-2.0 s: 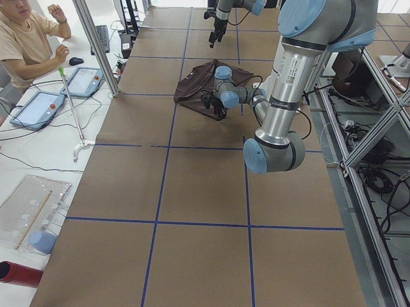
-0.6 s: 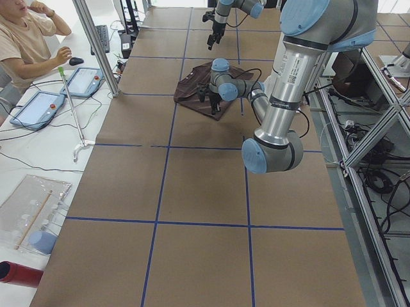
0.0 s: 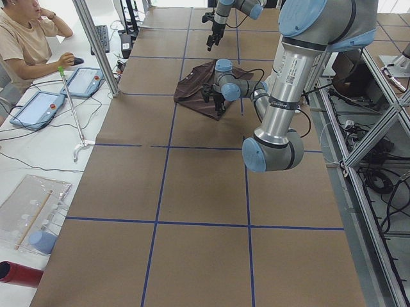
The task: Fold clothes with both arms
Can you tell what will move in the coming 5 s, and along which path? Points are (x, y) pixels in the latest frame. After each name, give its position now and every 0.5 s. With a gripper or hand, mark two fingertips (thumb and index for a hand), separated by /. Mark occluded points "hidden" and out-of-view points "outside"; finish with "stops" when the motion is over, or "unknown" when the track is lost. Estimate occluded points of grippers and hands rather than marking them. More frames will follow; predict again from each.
dark brown T-shirt: (210, 88) (210, 88) (210, 88) (210, 88) (210, 88) (207, 90) (201, 92) (195, 95) (185, 98) stops
robot's left gripper: (219, 116)/(217, 111) (220, 118)/(218, 114) (220, 120)/(218, 115) (219, 121)/(217, 116) (219, 120)/(218, 118) (217, 114)/(216, 114) (192, 113)/(192, 113) (157, 109)/(157, 109) (145, 107)/(145, 105) (152, 106)/(151, 97) (161, 110)/(160, 101)
robot's right gripper: (209, 51)/(216, 46) (208, 53)/(215, 48) (207, 53)/(215, 48) (207, 52)/(214, 48) (207, 52)/(214, 47) (207, 52)/(214, 48) (207, 54)/(214, 49) (206, 55)/(213, 51) (204, 59)/(210, 55) (209, 70)/(214, 65) (216, 80)/(217, 72)

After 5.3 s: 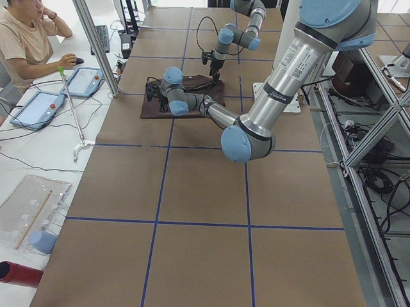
robot's right gripper: (213, 84)/(211, 76) (209, 86)/(206, 76) (207, 78)/(203, 69) (205, 79)/(203, 71) (193, 84)/(192, 75) (179, 77)/(178, 68) (188, 74)/(190, 68) (213, 81)/(217, 77) (219, 83)/(223, 80) stops

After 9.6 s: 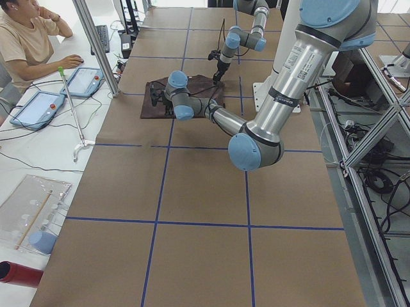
dark brown T-shirt: (183, 98) (185, 97) (187, 96) (189, 96) (191, 95) (192, 95) (192, 95) (191, 95) (189, 95) (187, 95) (185, 94)
hand on the left: (38, 15)/(35, 10) (39, 16)/(37, 12) (40, 18)/(38, 14) (41, 19)/(39, 15) (41, 19)/(39, 15) (42, 19)/(40, 16) (43, 20)/(42, 16) (44, 21)/(43, 17) (46, 22)/(46, 18) stops
robot's left gripper: (166, 114)/(165, 105) (166, 114)/(165, 105) (172, 109)/(170, 99) (204, 105)/(201, 96) (225, 113)/(221, 105) (231, 117)/(228, 110) (230, 113)/(230, 113) (233, 98)/(232, 98) (223, 84)/(223, 84) (198, 85)/(198, 85) (172, 94)/(172, 94)
robot's right gripper: (215, 84)/(218, 80) (217, 83)/(217, 82) (219, 81)/(219, 81) (225, 79)/(225, 79) (226, 79)/(226, 78) (226, 79)/(227, 78) (226, 79)/(226, 78) (231, 74)/(231, 74) (219, 65)/(219, 65) (197, 66)/(197, 66) (176, 73)/(176, 72)

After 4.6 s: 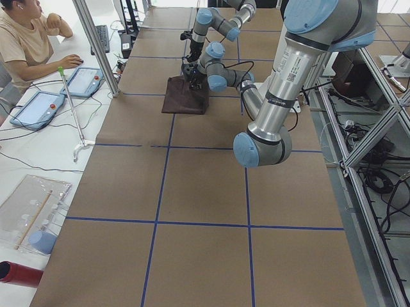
hand on the left: (48, 24)/(49, 19) (47, 22)/(47, 18) (46, 20)/(45, 16) (44, 19)/(42, 14) (43, 18)/(41, 14) (42, 17)/(40, 14) (42, 16)/(39, 10) (42, 15)/(38, 8) (41, 17)/(38, 12) stops
robot's left gripper: (191, 86)/(191, 86) (162, 98)/(161, 97) (151, 106)/(151, 94) (156, 122)/(160, 108) (139, 162)/(151, 146) (154, 198)/(164, 179) (177, 213)/(183, 191) (177, 218)/(184, 196) (175, 212)/(183, 191) stops
robot's right gripper: (192, 67)/(192, 67) (169, 74)/(169, 74) (152, 67)/(158, 62) (160, 48)/(164, 43) (169, 19)/(170, 14) (187, 7)/(187, 2) (191, 9)/(191, 4) (194, 11)/(193, 6) stops

